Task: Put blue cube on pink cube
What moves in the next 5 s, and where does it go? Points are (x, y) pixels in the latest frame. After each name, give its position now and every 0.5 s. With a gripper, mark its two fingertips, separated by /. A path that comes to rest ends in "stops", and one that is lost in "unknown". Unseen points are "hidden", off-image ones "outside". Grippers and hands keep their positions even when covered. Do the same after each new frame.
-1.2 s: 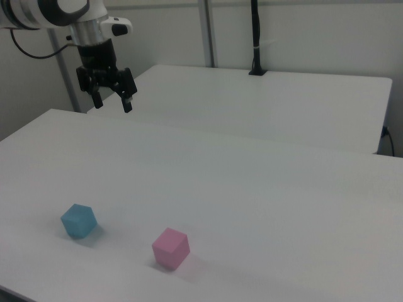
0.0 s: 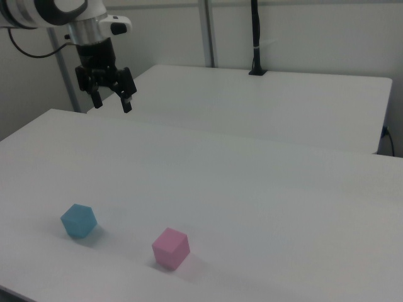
blue cube: (79, 221) (79, 221) (79, 221) (79, 221) (79, 221) (79, 221) (80, 221) (78, 206) (74, 185) (71, 165) (96, 170)
gripper: (128, 113)/(101, 109) (89, 129)/(61, 124) (51, 139)/(23, 135) (65, 167)/(39, 162) (78, 198)/(54, 191) (85, 215)/(61, 209) (91, 226)/(68, 221) (89, 228)/(74, 225) (87, 218)/(71, 216) (79, 174)/(63, 172) (101, 171)/(85, 169)

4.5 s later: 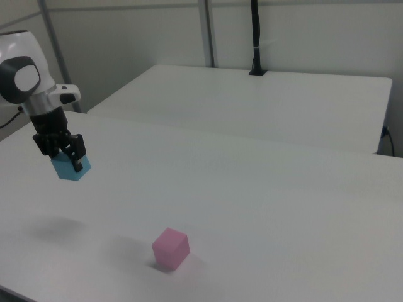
blue cube: (71, 164) (98, 171) (126, 178) (150, 188) (158, 211) (164, 228) stops
gripper: (79, 172)/(64, 170) (105, 172)/(89, 169) (140, 181)/(123, 178) (161, 197)/(142, 192) (173, 224)/(155, 218) (174, 238)/(156, 231) (176, 240)/(155, 232) (181, 235)/(152, 225) (170, 201)/(140, 193) (140, 140)/(110, 138) (125, 118)/(96, 117)

